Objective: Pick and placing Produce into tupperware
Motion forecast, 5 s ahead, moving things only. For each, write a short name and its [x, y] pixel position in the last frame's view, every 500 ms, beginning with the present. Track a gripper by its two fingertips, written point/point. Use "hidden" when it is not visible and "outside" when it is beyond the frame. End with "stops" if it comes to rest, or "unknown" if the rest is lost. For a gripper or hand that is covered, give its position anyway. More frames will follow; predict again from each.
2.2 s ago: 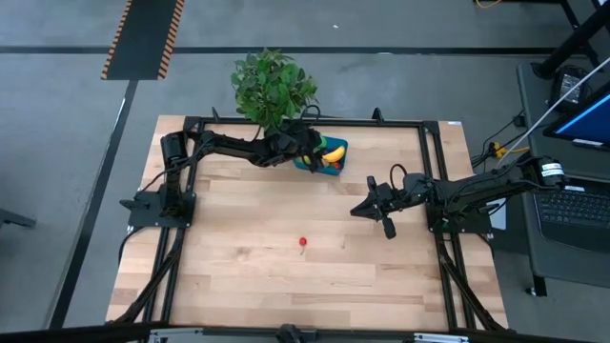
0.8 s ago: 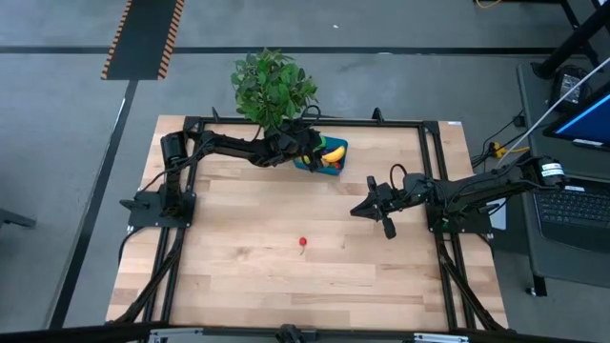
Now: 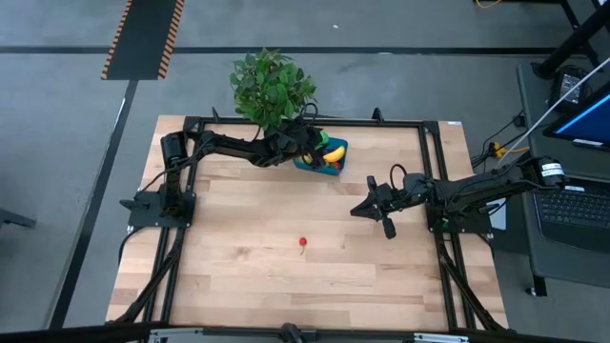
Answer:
robot's left gripper: [323, 130]/[329, 143] [319, 129]/[327, 143] [318, 132]/[327, 149] [336, 155]/[341, 174] [346, 184]/[347, 205] [324, 202]/[324, 225] [288, 215]/[287, 238] [277, 216]/[276, 238] [278, 212]/[277, 234] stops

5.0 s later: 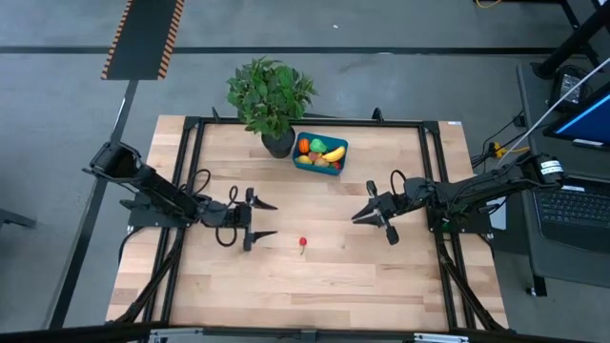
robot's right gripper: [353, 223]/[352, 220] [355, 229]/[349, 214] [355, 228]/[349, 210] [347, 228]/[342, 210] [330, 247]/[322, 231] [317, 250]/[305, 237] [312, 247]/[299, 236] [311, 247]/[298, 238] [310, 249]/[300, 242] [308, 248]/[302, 244] [307, 242]/[303, 236]

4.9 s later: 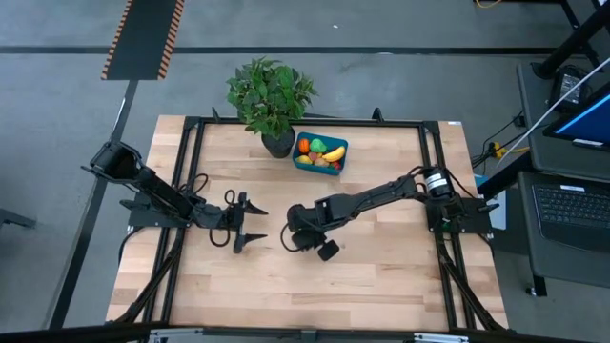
red toy cherry: hidden hidden hidden hidden [335, 203] [339, 195] [343, 184] [343, 179] [350, 162] [344, 152] [342, 148]
robot's right gripper: [305, 244]/[301, 239] [310, 233]/[307, 227] [317, 219]/[315, 212] [326, 217]/[325, 210] [328, 212]/[328, 205] [337, 198]/[338, 191] [339, 188]/[340, 181] [340, 183]/[340, 177] [345, 164]/[349, 159] [340, 154]/[344, 149] [337, 151]/[340, 146]

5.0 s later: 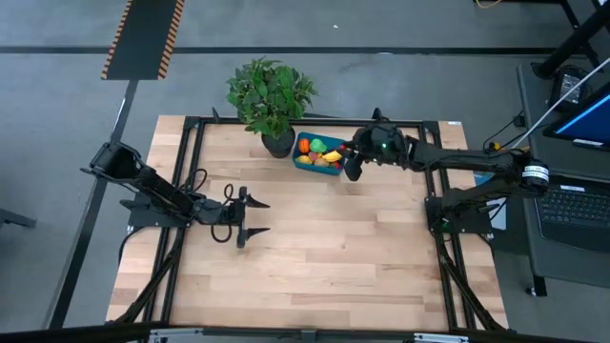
robot's left gripper: [271, 208]/[271, 228] [271, 208]/[271, 228] [271, 208]/[271, 228] [271, 208]/[271, 229] [271, 208]/[270, 229] [271, 208]/[270, 229] [271, 205]/[272, 226] [263, 197]/[263, 218] [254, 196]/[252, 218] [249, 194]/[247, 216] [244, 192]/[243, 214]
robot's right gripper: [337, 151]/[340, 146] [342, 153]/[344, 148] [333, 152]/[335, 147] [327, 146]/[329, 141] [331, 148]/[335, 142] [331, 148]/[335, 141] [331, 148]/[336, 141] [333, 152]/[337, 144] [350, 168]/[351, 157] [367, 194]/[364, 182] [381, 200]/[378, 189]

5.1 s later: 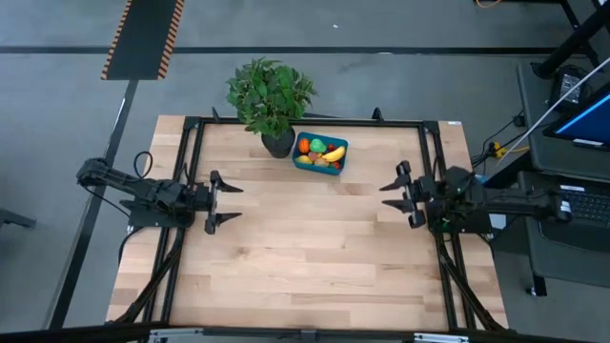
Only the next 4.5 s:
robot's right gripper: [382, 201]/[379, 190] [384, 208]/[381, 197] [381, 208]/[379, 197] [378, 207]/[376, 197] [376, 192]/[377, 182] [376, 190]/[377, 179] [378, 191]/[379, 180] stops

